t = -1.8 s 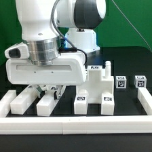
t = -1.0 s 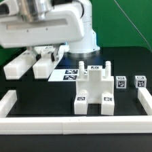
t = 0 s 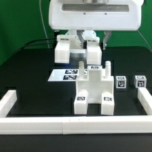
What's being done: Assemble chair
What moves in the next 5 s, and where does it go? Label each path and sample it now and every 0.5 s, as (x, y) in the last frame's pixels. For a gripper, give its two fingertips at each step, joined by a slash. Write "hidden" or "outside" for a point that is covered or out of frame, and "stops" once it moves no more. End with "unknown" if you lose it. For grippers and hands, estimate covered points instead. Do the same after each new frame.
white chair backrest with two legs: (78, 47) (89, 52) (92, 53) (96, 54) (95, 60) (94, 68) (91, 71) stops
gripper: (85, 48)/(97, 48) (96, 53)/(108, 52) (105, 54)/(117, 54) (104, 55)/(115, 54) (105, 60)/(116, 59) (102, 69)/(114, 68) (100, 69)/(112, 69) (93, 70)/(119, 68) (93, 70)/(119, 68) (119, 49)/(145, 47) (126, 47)/outside

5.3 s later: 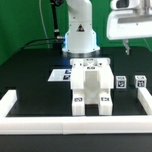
white cube nut with markers: (141, 82) (141, 82) (141, 82) (141, 82) (141, 82) (142, 82) (143, 82) (142, 70) (139, 49) (133, 39) (122, 40)
gripper: (133, 54)/outside (134, 62)/outside (137, 69)/outside (137, 71)/outside (135, 76)/outside (135, 79)/outside (139, 80)/(151, 80) (141, 80)/(150, 80) (142, 51)/outside (123, 33)/(134, 32) (116, 44)/(126, 44)

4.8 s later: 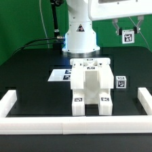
white cube nut with markers: (128, 37) (114, 44) (111, 49) (108, 53) (106, 56) (106, 58) (106, 59) stops
gripper: (122, 35)/(133, 34) (108, 42)/(119, 41) (106, 43)/(117, 42) (101, 52)/(112, 51) (100, 53)/(111, 53) (100, 55)/(110, 54) (99, 56)/(110, 56) (93, 56)/(116, 55) (92, 57)/(118, 56) (96, 60)/(117, 59) (101, 60)/(112, 59)

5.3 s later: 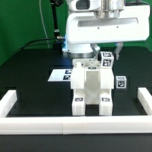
white chair backrest with two legs: (92, 71) (93, 70) (94, 70) (94, 70) (94, 70) (96, 70) (100, 69) (101, 69) (101, 69) (101, 69) (102, 69)
white chair seat with legs and threaded pegs: (92, 90) (91, 89) (91, 88) (91, 88) (91, 88) (91, 87) (92, 86) stops
gripper: (101, 60)/(112, 59) (101, 60)/(112, 60) (95, 59)/(118, 59) (95, 56)/(117, 53) (98, 61)/(115, 56) (100, 61)/(113, 58) (99, 60)/(114, 58) (99, 60)/(113, 57) (96, 60)/(112, 55) (96, 60)/(112, 56) (99, 58)/(110, 57)

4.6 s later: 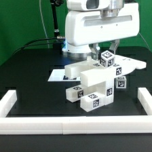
white chair backrest with two legs: (101, 69) (103, 70) (107, 71) stops
white chair seat with legs and threaded pegs: (92, 85) (92, 85) (95, 85) (95, 86) (95, 86) (94, 87) stops
white cube nut with markers: (107, 59) (107, 60) (109, 60) (108, 61) (108, 61) (108, 61) (106, 61) (106, 61) stops
gripper: (98, 59)/(110, 57) (99, 58)/(110, 57) (103, 57)/(115, 58) (97, 58)/(121, 58) (94, 60)/(118, 58) (100, 59)/(113, 59) (102, 59)/(113, 59) (103, 59)/(115, 59) (92, 58)/(116, 56) (94, 60)/(114, 56) (96, 60)/(111, 57)

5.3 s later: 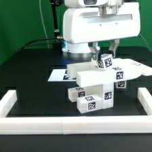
white cube nut with markers: (105, 62) (107, 62) (107, 62) (106, 62) (107, 62) (109, 62) (109, 61) (107, 62) (104, 62) stops
gripper: (99, 59)/(108, 58) (100, 59)/(111, 58) (100, 58)/(116, 58) (94, 59)/(120, 57) (97, 63)/(121, 61) (102, 62)/(117, 61) (104, 62)/(116, 62) (101, 62)/(112, 63) (97, 61)/(115, 64) (93, 61)/(119, 60) (91, 61)/(115, 59)

